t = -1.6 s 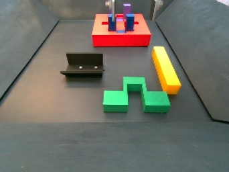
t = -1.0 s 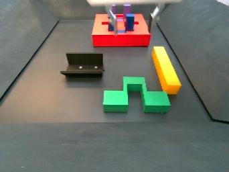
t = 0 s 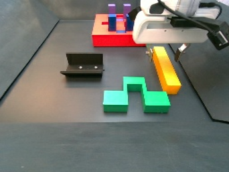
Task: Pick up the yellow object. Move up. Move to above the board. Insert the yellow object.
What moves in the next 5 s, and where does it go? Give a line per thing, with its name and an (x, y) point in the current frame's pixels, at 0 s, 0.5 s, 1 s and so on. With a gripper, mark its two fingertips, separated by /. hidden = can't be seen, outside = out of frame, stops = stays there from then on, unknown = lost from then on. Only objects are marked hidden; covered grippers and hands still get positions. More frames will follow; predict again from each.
yellow bar: (165, 69) (165, 69) (165, 69) (165, 69) (165, 69) (166, 69) (167, 69) (167, 69) (169, 66) (173, 59) (186, 28)
gripper: (149, 61)/(174, 60) (150, 68)/(175, 67) (150, 72)/(174, 72) (150, 72)/(174, 72) (150, 71)/(174, 71) (150, 71)/(174, 70) (158, 70)/(169, 70) (158, 70)/(169, 70) (160, 69)/(171, 69) (161, 64)/(172, 64) (171, 34)/(184, 34)

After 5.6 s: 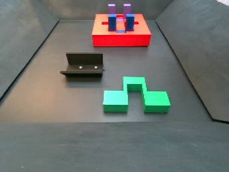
yellow bar: hidden hidden hidden hidden hidden hidden (124, 1) (122, 2) (121, 3) (121, 6) (121, 11)
gripper: outside outside outside outside outside outside outside outside (117, 2)/(126, 2) (114, 8)/(123, 7) (116, 12)/(124, 11)

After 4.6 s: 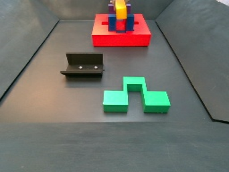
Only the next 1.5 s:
yellow bar: (121, 7) (121, 12) (120, 16) (120, 20)
gripper: (115, 8)/(123, 8) (115, 15)/(124, 14) (115, 22)/(123, 21) (115, 23)/(123, 22)

